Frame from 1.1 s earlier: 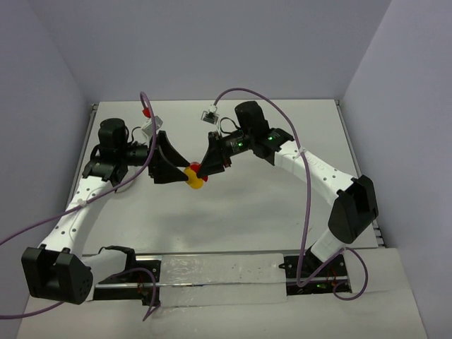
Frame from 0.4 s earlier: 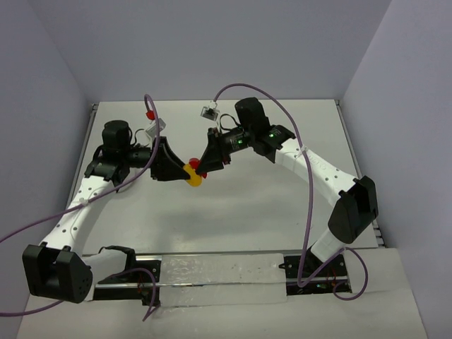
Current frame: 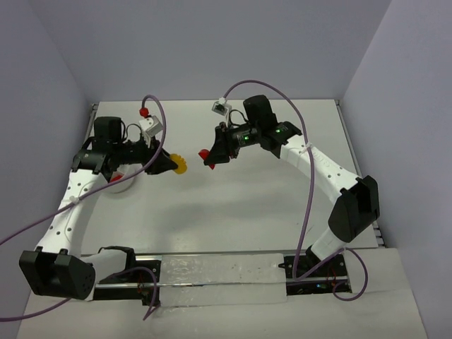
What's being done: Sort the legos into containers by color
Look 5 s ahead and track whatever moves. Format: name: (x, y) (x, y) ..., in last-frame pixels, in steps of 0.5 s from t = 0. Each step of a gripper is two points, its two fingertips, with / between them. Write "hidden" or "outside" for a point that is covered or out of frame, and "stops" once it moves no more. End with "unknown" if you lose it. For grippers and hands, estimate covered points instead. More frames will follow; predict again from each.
yellow rounded lego: (177, 164) (138, 155) hidden (123, 157) (119, 159) (121, 162) (123, 164) hidden hidden hidden hidden
red lego: (207, 159) (210, 157) (210, 158) (210, 158) (210, 159) (210, 159) (207, 167) (201, 179) (197, 185) stops
robot's left gripper: (175, 160)/(178, 165) (133, 152)/(139, 156) (121, 149)/(128, 150) (120, 154)/(127, 154) (115, 155)/(123, 155) (109, 154)/(129, 154) (134, 133)/(149, 145) (172, 168)/(175, 189) (189, 176)/(186, 197) (194, 179)/(193, 191) (193, 180)/(192, 189)
robot's right gripper: (204, 163)/(207, 159) (207, 161)/(211, 157) (207, 161)/(211, 158) (207, 162)/(211, 158) (207, 162)/(211, 159) (207, 162)/(211, 159) (204, 171)/(206, 168) (198, 184)/(197, 183) (195, 190)/(193, 190) stops

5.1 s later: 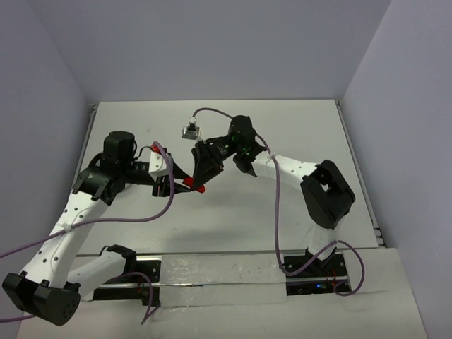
red lego: (194, 185) (194, 184) (194, 184) (196, 184) (190, 185) (154, 175) (129, 171) (116, 173) (114, 175) stops
robot's left gripper: (192, 180)/(192, 190) (192, 178)/(192, 195) (190, 178)/(190, 194) (192, 180)/(191, 185) (189, 183)/(189, 183) (151, 172)/(151, 172) (105, 168)/(105, 168) (104, 168)/(104, 168) (106, 168)/(106, 169) (106, 161)/(113, 174) (120, 123)/(140, 140)
robot's right gripper: (192, 187)/(190, 189) (192, 186)/(190, 187) (192, 187)/(190, 189) (192, 188)/(190, 190) (195, 184)/(189, 190) (196, 154)/(205, 157) (204, 162)/(219, 160) (206, 162)/(222, 159) (207, 163)/(222, 160) (208, 162)/(223, 158) (222, 146)/(241, 137)

